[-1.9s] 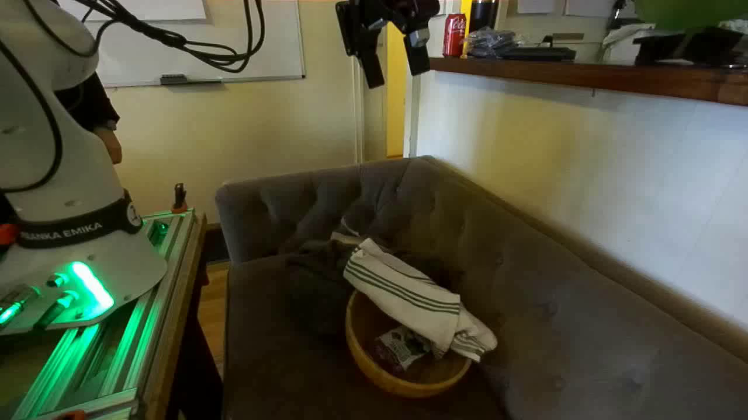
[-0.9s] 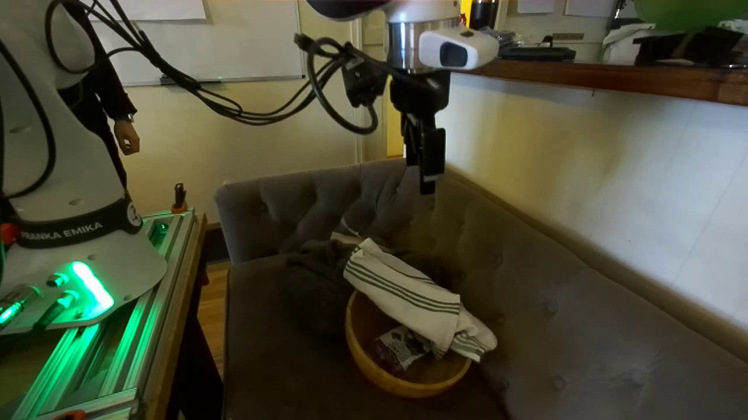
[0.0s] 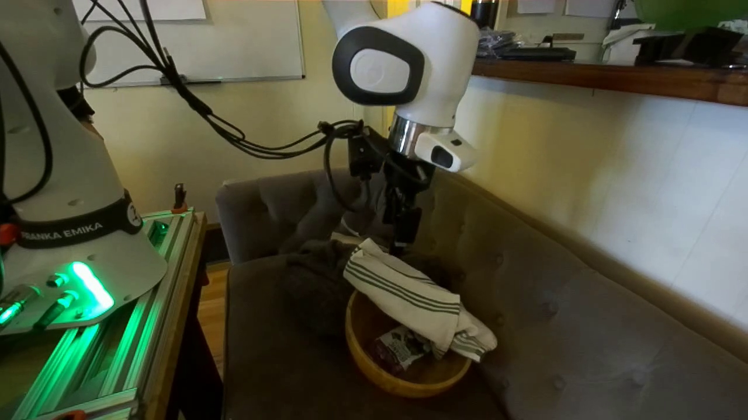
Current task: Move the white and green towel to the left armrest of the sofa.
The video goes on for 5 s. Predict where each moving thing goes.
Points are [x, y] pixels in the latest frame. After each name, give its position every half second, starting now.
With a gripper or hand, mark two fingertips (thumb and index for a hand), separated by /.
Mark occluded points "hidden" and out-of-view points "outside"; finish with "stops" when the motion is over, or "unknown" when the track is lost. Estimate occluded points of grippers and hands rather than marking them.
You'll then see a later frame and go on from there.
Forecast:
white and green striped towel: [416, 301] [416, 301] [416, 301] [417, 304] [416, 310] [409, 308] [394, 290] [380, 266] [375, 250] [367, 234] [354, 220]
gripper: [397, 253]/[390, 224] [354, 274]/[355, 244] [365, 269]/[362, 243] [390, 276]/[386, 260] [378, 289]/[378, 285] [367, 278]/[367, 276] [346, 237]/[345, 236] [345, 204]/[344, 203] [339, 193]/[337, 192] [338, 198]/[336, 197] [318, 188]/[316, 187]

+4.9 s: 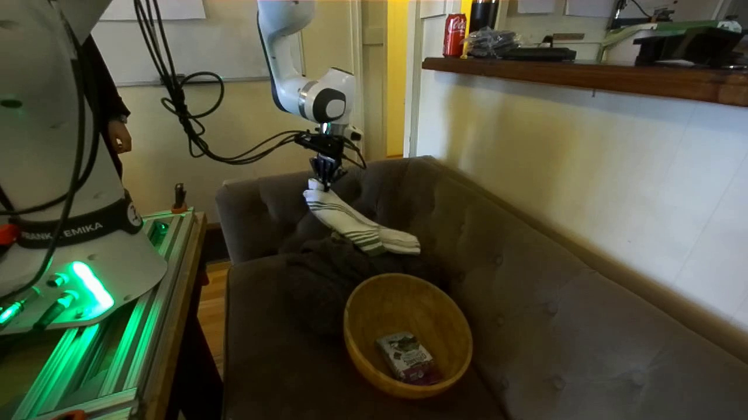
white and green striped towel: [356, 224] [348, 210] [340, 196] [339, 185] [339, 181] [339, 183] [339, 186] [340, 180] stops
gripper: [327, 191]/[325, 191] [314, 176]/[312, 176] [330, 154]/[329, 154] [320, 138]/[318, 139] [322, 139]/[320, 139] [336, 139]/[335, 140] [335, 147]/[334, 147] [334, 144]/[333, 144] [330, 137]/[328, 140] [334, 136]/[327, 140] [340, 114]/[328, 120]

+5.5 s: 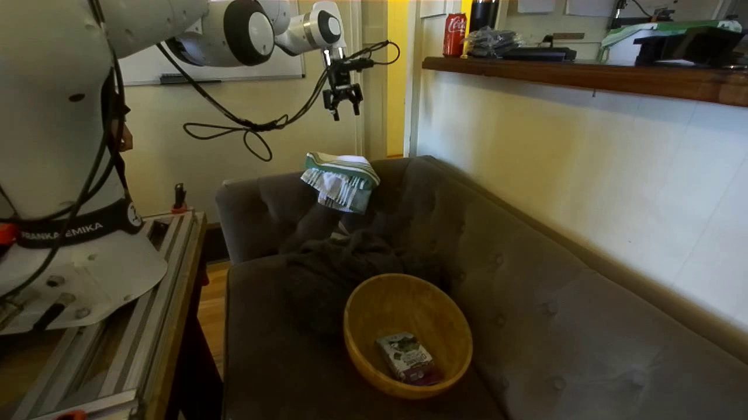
human hand on the right: outside outside outside outside outside outside outside outside [696, 22]/[716, 22] [715, 27]/[738, 28] [711, 27]/[734, 27]
gripper: [358, 114]/[339, 120] [353, 118]/[330, 122] [356, 123]/[331, 126] [344, 128]/[319, 128] [352, 139]/[329, 138] [344, 145]/[321, 141] [340, 137]/[317, 134] [328, 149]/[305, 143] [320, 152]/[297, 147] [327, 155]/[304, 152] [334, 159]/[311, 157]

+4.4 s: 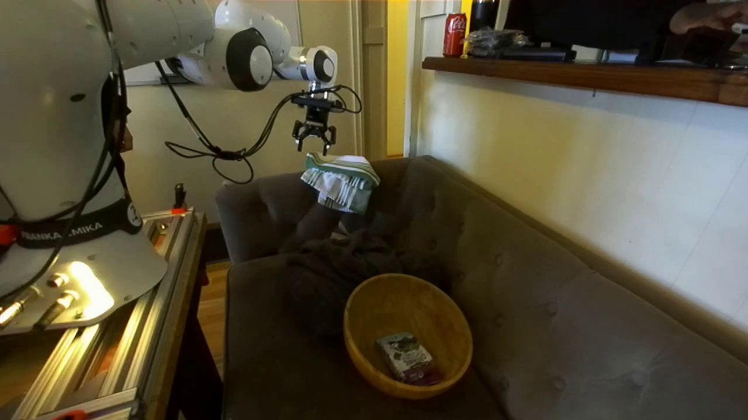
human hand on the right: [715, 27]/[739, 28] [712, 27]/[735, 27] [708, 27]/[732, 26] [699, 19]/[721, 16] [692, 13]/[713, 9] outside [588, 18]/[597, 24] outside outside outside [652, 22]/[670, 18]
gripper: [325, 155]/[302, 152] [333, 158]/[311, 157] [332, 161]/[313, 159] [326, 162]/[320, 161] [332, 151]/[331, 151] [341, 129]/[340, 130] [349, 136]/[348, 136] [362, 133]/[361, 133] [377, 134]/[376, 134] [370, 143]/[369, 143] [370, 142]/[369, 143]

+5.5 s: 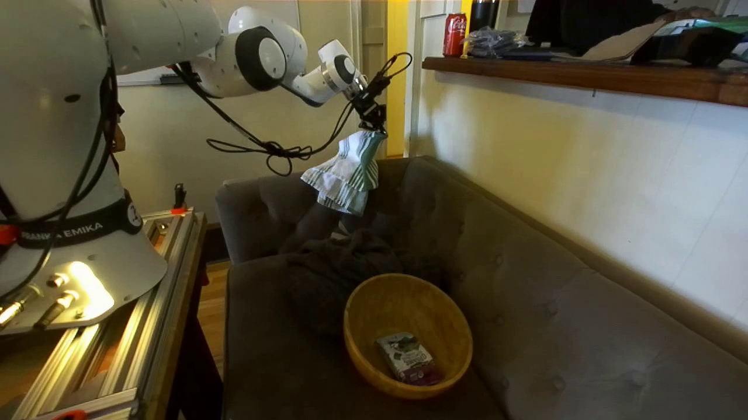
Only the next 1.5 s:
human hand on the right: [694, 18]/[712, 14] [715, 17]/[733, 14] [662, 23]/[676, 19] outside
gripper: [386, 133]/[385, 134] [388, 133]/[388, 134] [386, 124]/[382, 131] [401, 113]/[390, 130]

